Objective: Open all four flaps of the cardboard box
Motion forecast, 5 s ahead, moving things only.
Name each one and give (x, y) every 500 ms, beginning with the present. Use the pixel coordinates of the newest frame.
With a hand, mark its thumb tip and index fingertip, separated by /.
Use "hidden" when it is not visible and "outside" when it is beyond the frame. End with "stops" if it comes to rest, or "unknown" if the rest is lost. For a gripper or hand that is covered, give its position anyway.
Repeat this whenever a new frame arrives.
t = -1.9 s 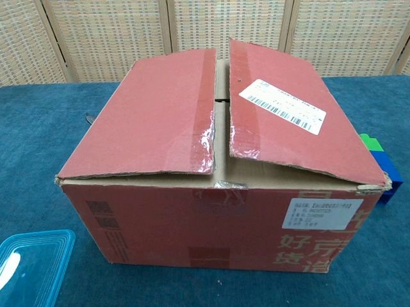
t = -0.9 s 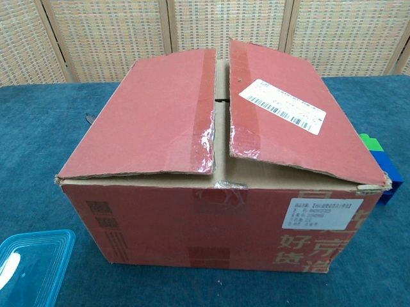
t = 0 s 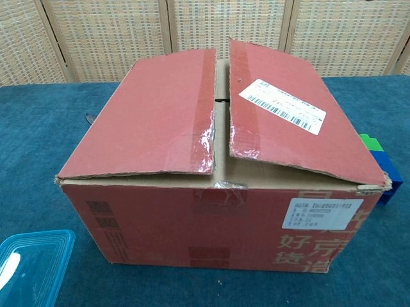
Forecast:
right robot hand: outside (343, 0)/(265, 23) (280, 11)/(218, 54) (272, 44)/(221, 82) (267, 57)/(228, 97) (273, 37)/(238, 83) (296, 9)/(260, 38) outside outside outside outside

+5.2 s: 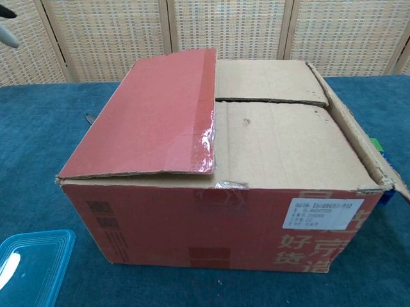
left robot hand: (0, 80)/(17, 45) (51, 68)/(113, 34) (154, 43)/(192, 57) (231, 77)/(242, 93) (240, 98)/(234, 112) (224, 88)/(216, 106) (211, 34)/(206, 62) (168, 0)/(168, 18) outside outside (40, 59)/(88, 6)

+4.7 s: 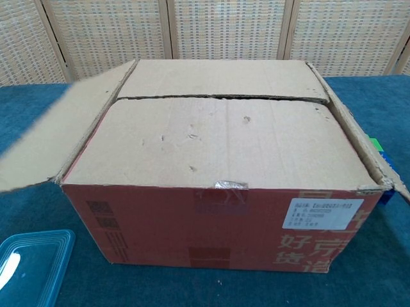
left robot hand: outside (40, 59)/(88, 6) (97, 84)/(139, 24) (127, 98)/(165, 33) (135, 101)/(169, 37) (139, 91)/(167, 24) (135, 48)/(156, 2) (131, 14)/(151, 0) outside (144, 10)/(161, 0) (137, 13)/(148, 0)

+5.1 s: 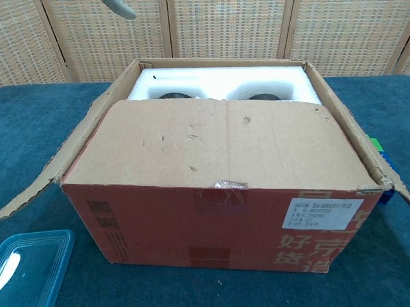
left robot hand: (135, 17)/(144, 0) (133, 28)/(136, 27) (138, 42)/(136, 64) (153, 74)/(150, 90) (159, 98)/(154, 100) (146, 64)/(145, 81) (131, 19)/(138, 46) outside outside outside outside

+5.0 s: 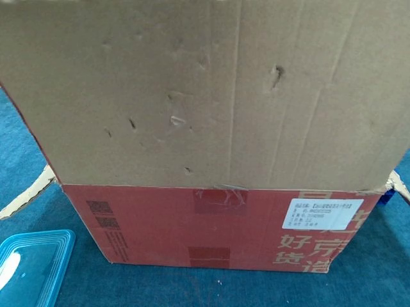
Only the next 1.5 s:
left robot hand: outside (84, 100)/(92, 80) (87, 70)/(92, 57) outside

